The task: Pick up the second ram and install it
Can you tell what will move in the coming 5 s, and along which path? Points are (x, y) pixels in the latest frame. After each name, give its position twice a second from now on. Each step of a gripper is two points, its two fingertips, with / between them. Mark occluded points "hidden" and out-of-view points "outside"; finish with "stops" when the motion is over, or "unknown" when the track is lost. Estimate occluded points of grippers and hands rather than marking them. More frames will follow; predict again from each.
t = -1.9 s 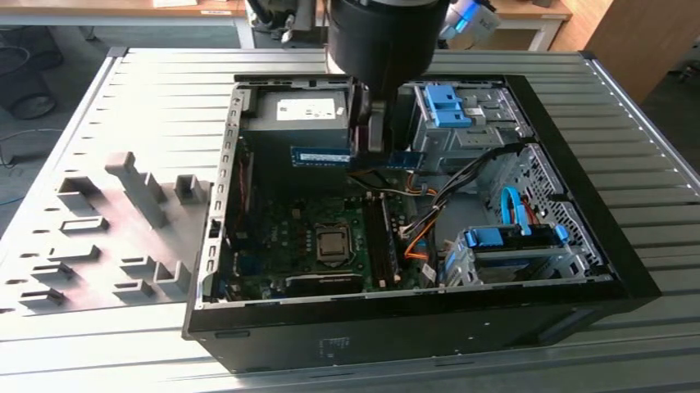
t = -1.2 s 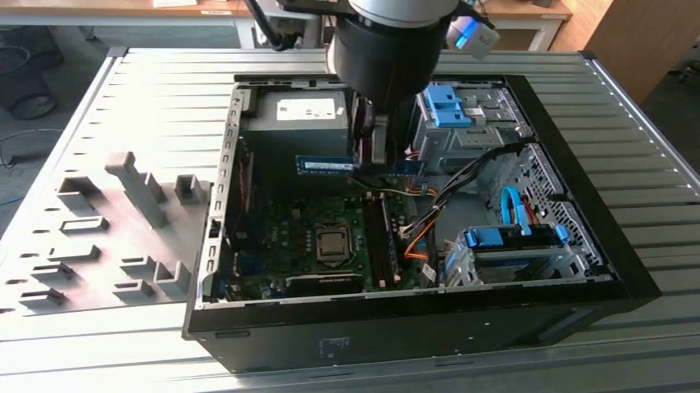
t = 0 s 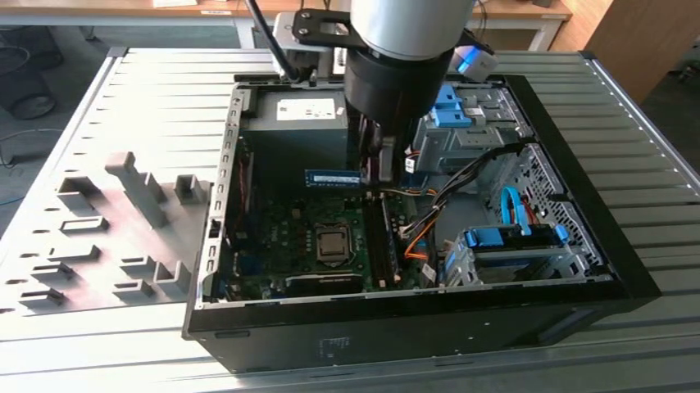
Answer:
blue RAM stick: (366, 180) (368, 185) (369, 189) (370, 192) (370, 195) (370, 197) (370, 200) stops
gripper: (379, 181)/(380, 184) (381, 185)/(381, 188) (383, 189)/(383, 192) (382, 192)/(382, 195) (381, 192)/(382, 195) (381, 195)/(382, 198) (381, 199)/(381, 202) stops

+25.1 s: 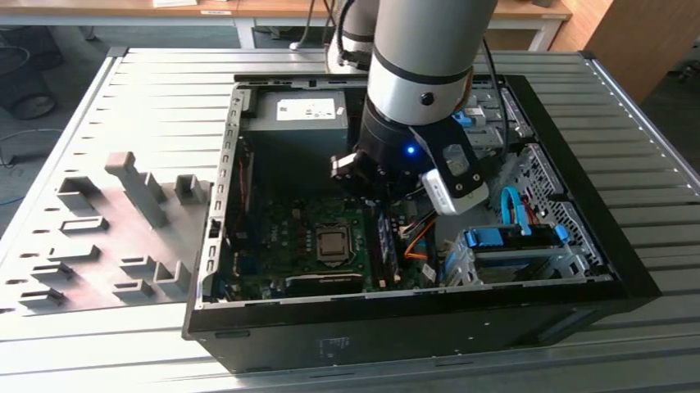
blue RAM stick: (381, 210) (383, 210) (385, 211) (388, 211) (390, 212) (391, 213) (393, 214) stops
gripper: (393, 209)/(390, 209) (398, 210)/(395, 210) (401, 210)/(397, 210) (403, 210)/(399, 210) (404, 210)/(401, 211) (406, 211)/(403, 211) (407, 211)/(404, 211) (409, 212)/(406, 212) stops

